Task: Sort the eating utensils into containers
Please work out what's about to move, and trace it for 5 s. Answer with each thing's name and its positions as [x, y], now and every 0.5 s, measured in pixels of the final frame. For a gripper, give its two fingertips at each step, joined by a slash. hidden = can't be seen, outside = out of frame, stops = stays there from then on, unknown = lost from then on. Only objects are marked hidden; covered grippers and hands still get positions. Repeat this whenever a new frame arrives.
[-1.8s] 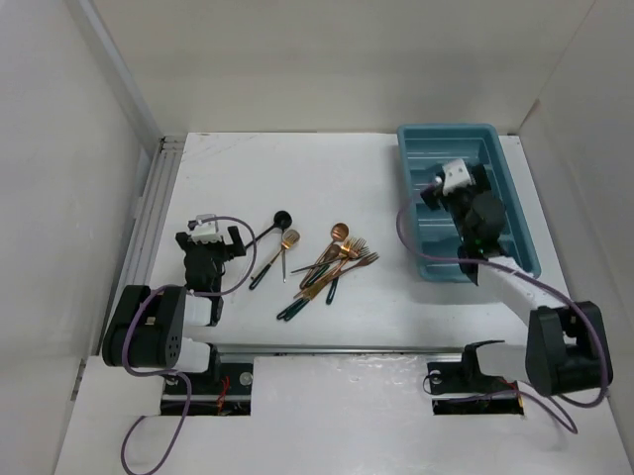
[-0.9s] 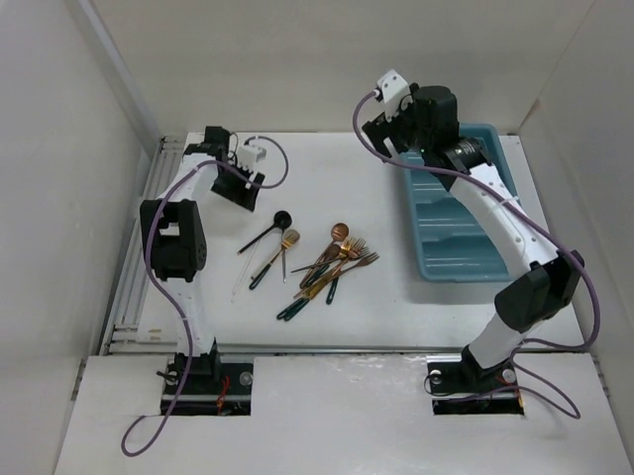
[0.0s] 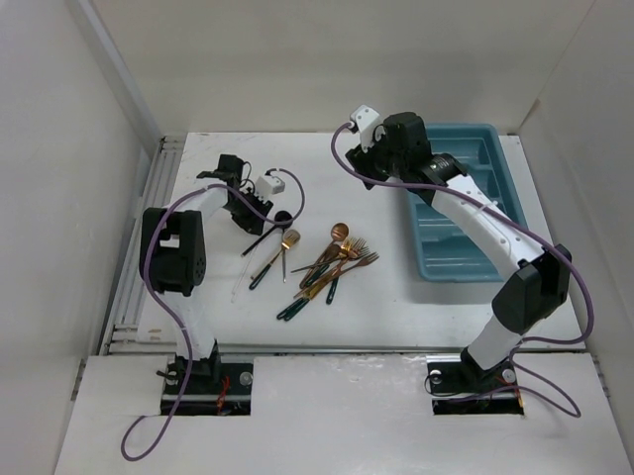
black spoon: [270, 230] [273, 233] [272, 235] [276, 203] [308, 165] [351, 141] [435, 185] [464, 246] [463, 264] stops
white chopstick: [245, 265] [245, 265] [245, 265] [221, 249] stops
robot's left gripper: [257, 228]/[262, 233] [260, 222]/[270, 230] [270, 236]/[276, 242] [274, 212]/[277, 214] [332, 136]/[335, 138] [344, 139]/[346, 141] [436, 193]/[439, 196] [472, 232]/[481, 257] [354, 145]/[360, 150] [228, 227]/[251, 233] [257, 224]/[271, 233]
robot's right gripper: [355, 173]/[370, 158] [357, 176]/[372, 162] [359, 180]/[372, 167] [363, 180]/[375, 168] [336, 143]/[357, 130] [362, 144]/[382, 141] [515, 132]/[558, 144] [517, 186]/[565, 194] [455, 171]/[497, 166] [388, 189]/[422, 177] [380, 194]/[408, 186]

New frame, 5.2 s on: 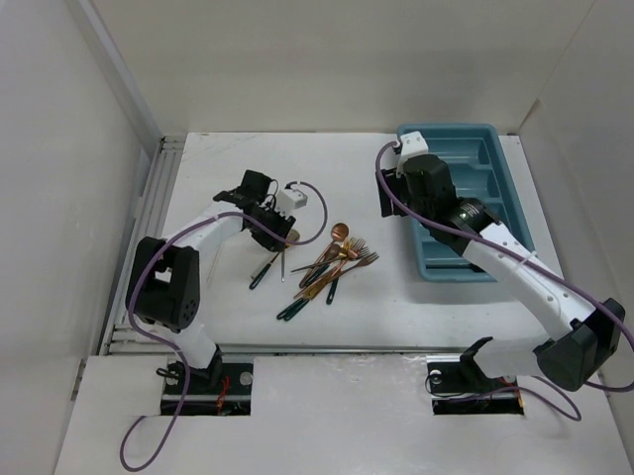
gold fork with green handle: [275, 258] [275, 258] [273, 258] [274, 259] [276, 260] [280, 251] [312, 204] [438, 170] [463, 196] [461, 226] [461, 227]
cream spoon: [278, 252] [278, 252] [278, 252] [278, 252] [279, 251] [284, 242] [285, 234] stops
robot's left gripper: [276, 243]/[282, 249] [271, 248]/[276, 253] [270, 258]/[276, 264] [265, 243]/[276, 254] [264, 270]/[271, 278] [272, 265]/[275, 267] [281, 217]/[284, 220] [429, 183]/[431, 187] [459, 197]/[462, 204] [408, 171]/[430, 196] [301, 235]/[314, 248]
robot's right gripper: [381, 196]/[407, 189] [389, 195]/[415, 188] [395, 195]/[421, 189] [401, 197]/[428, 191] [401, 200]/[428, 194] [405, 201]/[431, 196] [409, 189]/[433, 184] [534, 170]/[564, 179] [537, 198]/[575, 206] [500, 180]/[546, 184] [431, 182]/[467, 178]

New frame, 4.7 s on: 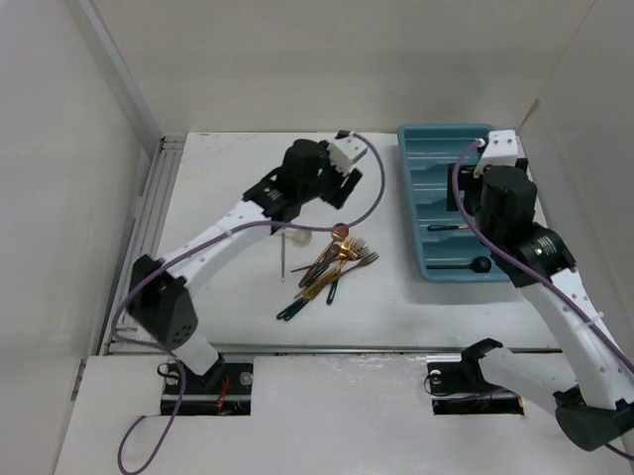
cream spoon: [285, 234] [285, 234] [285, 234] [285, 234] [283, 233] [407, 220] [464, 244] [467, 265] stops
silver spoon: [283, 241] [283, 241] [283, 241] [283, 241] [283, 241] [283, 241] [283, 241] [283, 241] [283, 241] [283, 241] [312, 195]
robot's left gripper: [337, 174]/[354, 190] [269, 230]/[291, 246] [255, 219]/[269, 237] [269, 221]/[274, 240] [271, 239]/[271, 242] [396, 192]/[397, 195] [457, 256]/[458, 261] [381, 182]/[406, 202] [282, 228]/[307, 234] [279, 239]/[293, 242] [289, 223]/[292, 224]
robot's right gripper: [457, 182]/[498, 179] [409, 193]/[442, 190] [392, 212]/[423, 208] [395, 212]/[427, 209] [404, 206]/[431, 203] [497, 166]/[527, 174] [541, 208]/[580, 220] [478, 185]/[526, 186] [430, 178]/[471, 173] [434, 180]/[474, 178] [446, 177]/[479, 177]

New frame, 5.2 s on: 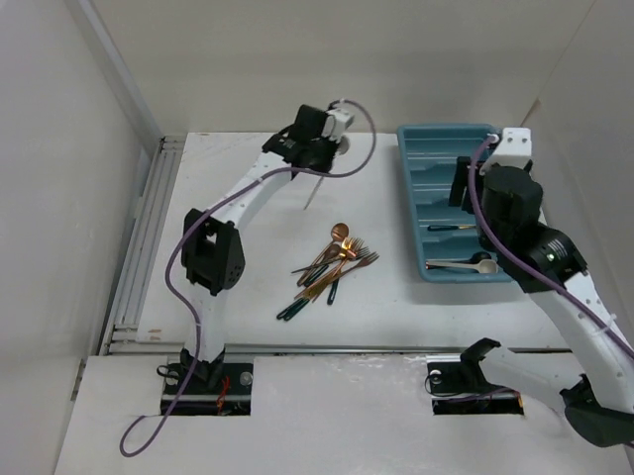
silver spoon: [328, 169] hidden [475, 262] stops
brown wooden spoon: [321, 264] hidden [321, 264] [321, 264] [321, 264] [320, 262] [316, 249] [309, 225] [441, 203] [461, 263] [462, 265]
robot's left gripper: [330, 168]/[333, 169] [475, 229]/[476, 232] [473, 228]/[484, 262] [366, 171]/[385, 192] [301, 241]/[312, 252] [319, 253]/[326, 261] [319, 248]/[321, 250] [311, 224]/[313, 226] [437, 194]/[438, 197] [466, 240]/[475, 263] [359, 160]/[381, 180]
robot's right gripper: [460, 176]/[495, 177] [534, 187]/[573, 196] [552, 207]/[604, 217] [454, 188]/[498, 183] [390, 204]/[417, 201] [401, 210]/[429, 208] [416, 208]/[445, 207] [416, 208]/[444, 206] [505, 176]/[541, 183] [547, 197]/[594, 204] [432, 175]/[473, 167]

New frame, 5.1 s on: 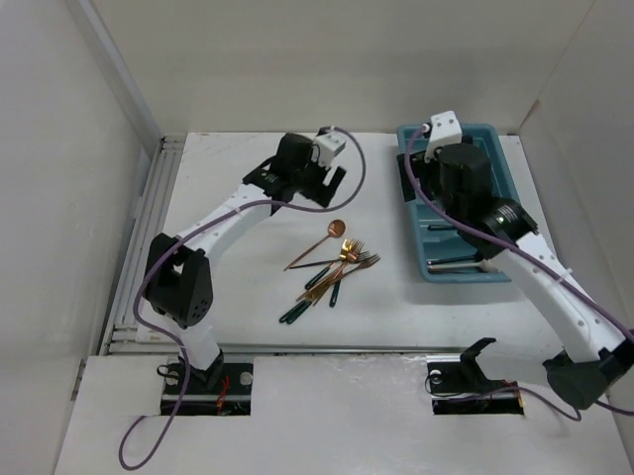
copper spoon: [319, 242] [319, 242] [319, 226] [354, 200] [473, 212] [469, 245] [469, 253] [469, 260] stops
dark metal fork: [332, 261] [332, 261] [332, 261] [332, 261] [332, 261] hidden hidden [332, 261] [331, 254] [331, 226] [370, 188]
gold fork with green handle: [331, 263] [331, 263] [331, 263] [331, 263] [331, 263] hidden hidden [331, 263] [329, 261] [323, 251] [323, 251]
gold fork with green handle: [340, 273] [340, 273] [340, 273] [340, 273] [340, 273] [340, 273] [340, 273] [340, 273] [342, 270] [350, 257] [350, 257]
robot's left gripper: [312, 177]/[336, 195] [300, 233]/[317, 248] [313, 237]/[314, 238] [340, 178]/[343, 180] [472, 227]/[473, 230] [459, 225]/[476, 255] [350, 182]/[375, 211] [301, 249]/[314, 273] [320, 250]/[321, 254] [312, 227]/[313, 229] [365, 184]/[367, 186]
robot's right gripper: [408, 173]/[446, 162] [396, 165]/[433, 155] [414, 165]/[453, 157] [444, 160]/[481, 157] [542, 183]/[589, 192] [567, 220]/[620, 230] [474, 214]/[522, 208] [434, 206]/[475, 198] [443, 195]/[483, 193] [449, 191]/[486, 189] [468, 183]/[507, 182]

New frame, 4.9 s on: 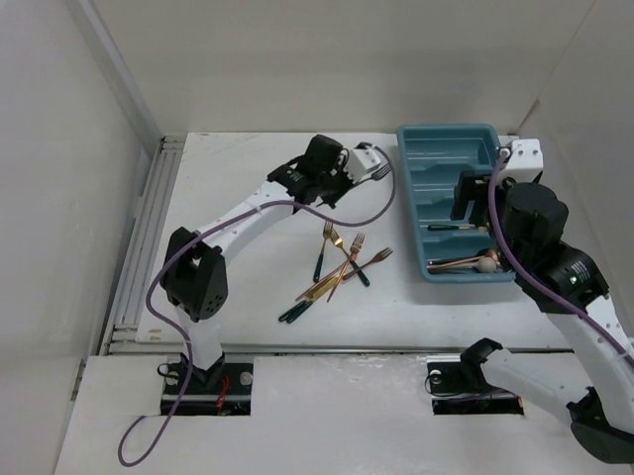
dark metal fork: [357, 185] [434, 200] [465, 223] [465, 230] stops
gold fork with green handle: [323, 251] [323, 251] [323, 251] [323, 251] [323, 251] [318, 238] [309, 213] hidden [456, 228] stops
robot's left gripper: [344, 192]/[345, 194] [444, 200]/[445, 203] [441, 195]/[454, 222] [328, 180]/[352, 196] [310, 252]/[329, 266] [321, 252]/[323, 254] [313, 193]/[316, 195] [448, 183]/[450, 187] [441, 196]/[456, 219] [352, 201]/[368, 213] [348, 258]/[358, 272]
robot's right gripper: [458, 186]/[497, 184] [511, 186]/[556, 189] [521, 199]/[573, 200] [446, 174]/[489, 164] [432, 170]/[473, 160] [446, 171]/[488, 165] [452, 172]/[493, 167] [504, 180]/[551, 181] [524, 191]/[577, 193] [467, 182]/[512, 174] [451, 184]/[492, 177]

